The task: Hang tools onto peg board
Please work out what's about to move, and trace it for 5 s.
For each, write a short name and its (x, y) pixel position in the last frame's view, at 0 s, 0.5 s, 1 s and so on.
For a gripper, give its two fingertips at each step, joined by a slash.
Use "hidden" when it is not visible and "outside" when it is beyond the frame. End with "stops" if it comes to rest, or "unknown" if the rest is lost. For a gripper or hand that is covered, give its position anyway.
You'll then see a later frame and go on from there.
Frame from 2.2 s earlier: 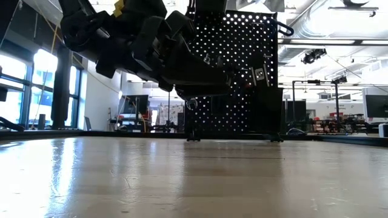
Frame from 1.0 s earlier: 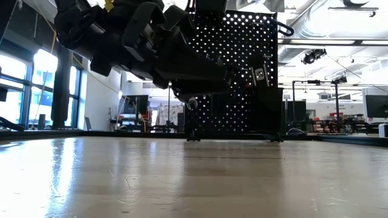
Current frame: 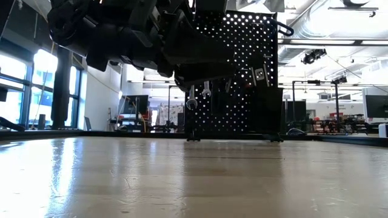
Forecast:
robot's left gripper: (233, 70)/(232, 56) (233, 72)/(234, 58) (233, 73)/(234, 58) (235, 65)/(235, 50) (239, 32)/(238, 15) (218, 11)/(218, 1) (208, 40)/(207, 34) (203, 52)/(200, 46) stops

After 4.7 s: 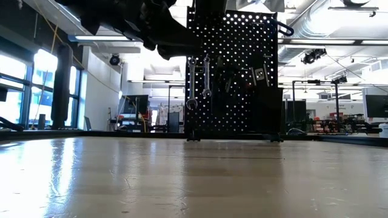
robot's left gripper: (203, 51)/(200, 44) (202, 51)/(200, 44) (196, 39)/(193, 31) (161, 16)/(160, 9) (141, 13)/(139, 4) (140, 14)/(138, 5) (140, 12)/(138, 3) (137, 10)/(134, 1) (127, 29)/(125, 21) (122, 48)/(120, 41) (122, 57)/(121, 51)
robot's right gripper: outside outside outside outside outside outside outside/(298, 4) (307, 7)/(304, 15) (309, 21)/(305, 27) (301, 41)/(298, 47) (299, 49)/(297, 53)

